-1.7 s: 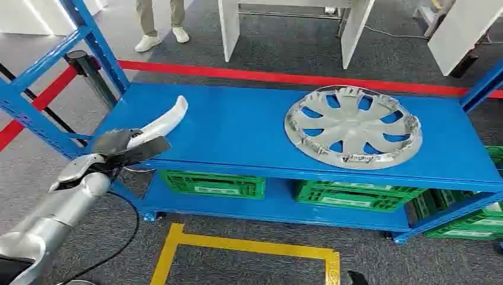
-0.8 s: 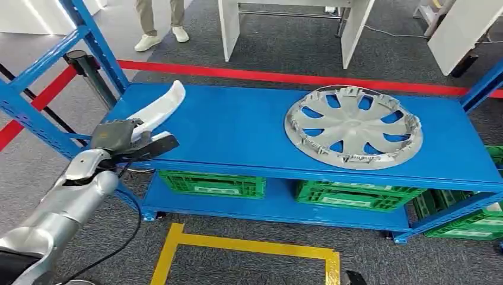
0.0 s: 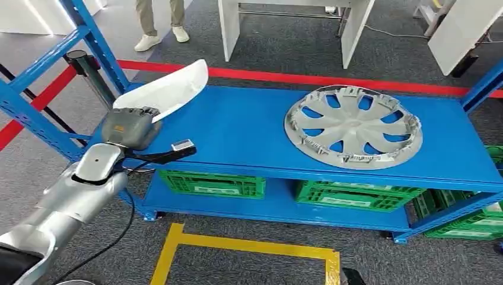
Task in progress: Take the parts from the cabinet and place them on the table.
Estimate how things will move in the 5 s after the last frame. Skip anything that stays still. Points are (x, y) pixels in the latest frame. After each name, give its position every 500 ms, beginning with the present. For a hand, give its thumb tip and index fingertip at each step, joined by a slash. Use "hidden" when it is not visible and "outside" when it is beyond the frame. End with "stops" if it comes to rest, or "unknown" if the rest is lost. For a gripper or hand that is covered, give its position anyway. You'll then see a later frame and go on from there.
white curved mirror cover: (163, 93) (162, 94) (161, 94) (159, 95) (155, 96) (149, 97) (147, 95) (145, 96) (143, 97) (144, 93) (142, 91)
left robot hand: (159, 121)/(158, 112) (157, 122)/(157, 113) (156, 123)/(155, 113) (154, 123)/(153, 114) (151, 124)/(150, 115) (145, 125)/(143, 116) (143, 125)/(141, 116) (141, 126)/(138, 116) (139, 126)/(136, 117) (140, 123)/(137, 113) (136, 122)/(132, 113)

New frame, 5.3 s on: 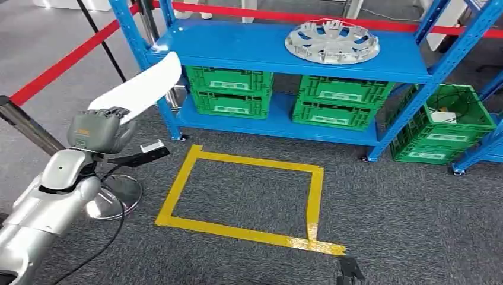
white curved mirror cover: (138, 91) (143, 92) (144, 93) (146, 94) (143, 95) (140, 95) (136, 96) (127, 97) (122, 98) (110, 103) (91, 110)
left robot hand: (133, 121)/(129, 112) (136, 122)/(132, 113) (136, 122)/(132, 113) (137, 123)/(132, 113) (134, 123)/(129, 114) (130, 123)/(125, 114) (126, 124)/(122, 114) (118, 126)/(114, 117) (112, 128)/(108, 118) (101, 132)/(97, 122) (83, 140)/(77, 129)

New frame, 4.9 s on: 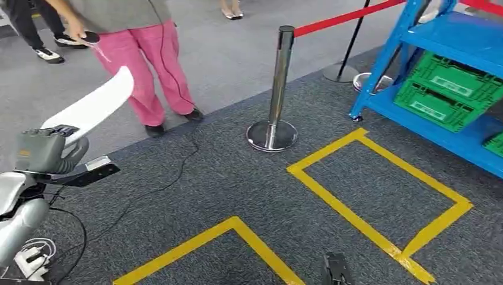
white curved mirror cover: (91, 110) (89, 111) (93, 102) (96, 100) (104, 104) (111, 107) (113, 108) (116, 106) (119, 111) stops
left robot hand: (83, 139)/(78, 129) (81, 141)/(75, 131) (84, 134)/(79, 123) (87, 130)/(81, 120) (91, 129)/(84, 119) (96, 131)/(89, 120) (98, 131)/(91, 120) (101, 130)/(94, 119) stops
human hand: (85, 36)/(83, 43) (160, 35)/(156, 39) (220, 31)/(216, 33) (284, 32)/(280, 34) (330, 36)/(325, 37) (342, 37)/(337, 39) (344, 37)/(339, 39) (347, 37)/(343, 39) (342, 38)/(337, 39) stops

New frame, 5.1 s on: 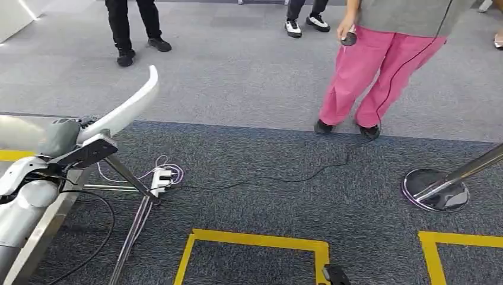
human hand: (343, 39)/(339, 40) (343, 39)/(338, 40) (342, 39)/(338, 40) (341, 39)/(337, 40) (340, 39)/(336, 40) (340, 39)/(335, 40) (340, 39)/(335, 40) (344, 42)/(339, 42) (370, 45)/(365, 45) (432, 59)/(426, 59) (498, 80)/(494, 79)

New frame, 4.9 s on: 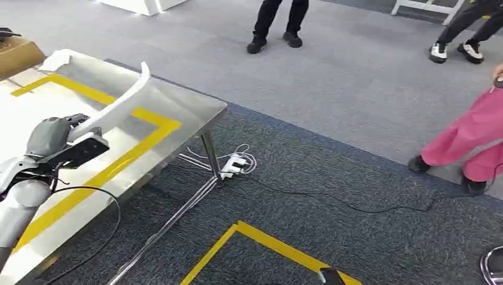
white curved mirror cover: (111, 109) (106, 109) (107, 106) (105, 106) (106, 104) (106, 101) (109, 97) (113, 97) (119, 98) (128, 97) (127, 102)
left robot hand: (95, 130)/(87, 118) (90, 131)/(82, 119) (90, 127)/(82, 115) (88, 128)/(81, 116) (90, 127)/(82, 115) (91, 124)/(83, 112) (93, 121)/(85, 109) (96, 121)/(88, 109) (102, 120)/(95, 108) (111, 117)/(106, 105) (118, 119)/(114, 108)

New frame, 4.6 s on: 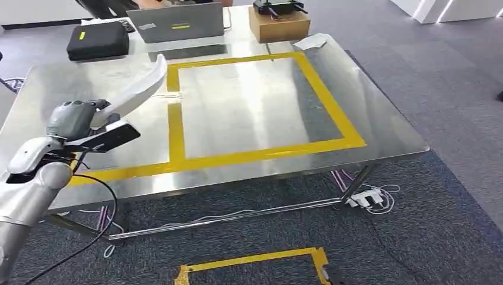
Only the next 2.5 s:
white curved mirror cover: (130, 97) (127, 103) (124, 109) (120, 114) (119, 121) (112, 122)
left robot hand: (113, 117)/(108, 104) (119, 120)/(116, 108) (124, 124)/(123, 113) (126, 127)/(126, 114) (133, 128)/(131, 104) (135, 126)/(134, 101)

